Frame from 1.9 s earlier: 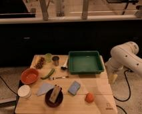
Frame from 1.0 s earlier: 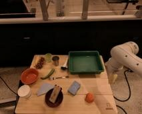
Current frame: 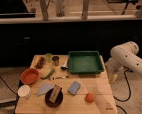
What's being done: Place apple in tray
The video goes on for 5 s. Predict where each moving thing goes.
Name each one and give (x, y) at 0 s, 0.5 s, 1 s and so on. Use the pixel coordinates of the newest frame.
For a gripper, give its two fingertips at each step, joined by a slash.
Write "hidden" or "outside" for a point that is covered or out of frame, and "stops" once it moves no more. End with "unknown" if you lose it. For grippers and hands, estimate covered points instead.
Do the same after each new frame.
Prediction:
robot's right gripper: (111, 83)/(107, 67) (111, 83)/(107, 67) (111, 83)/(107, 67) (111, 83)/(107, 67) (111, 83)/(107, 67) (111, 83)/(107, 67) (111, 83)/(107, 67) (112, 89)/(106, 72) (111, 93)/(104, 76) (108, 98)/(100, 80) (106, 101)/(96, 83)

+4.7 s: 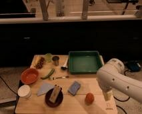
robot's right gripper: (107, 99)/(98, 82) (105, 102)/(95, 84) (102, 104)/(92, 87) (101, 106)/(90, 88) (99, 106)/(90, 89) (99, 107)/(89, 91) (99, 108)/(89, 92) (98, 109)/(88, 92) stops

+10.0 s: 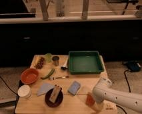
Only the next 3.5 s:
robot's right gripper: (100, 109)/(90, 95) (100, 109)/(90, 94) (100, 109)/(89, 94) (99, 110)/(87, 95) (98, 110)/(87, 95) (98, 109)/(87, 94) (99, 109)/(87, 94) (98, 108)/(88, 96)

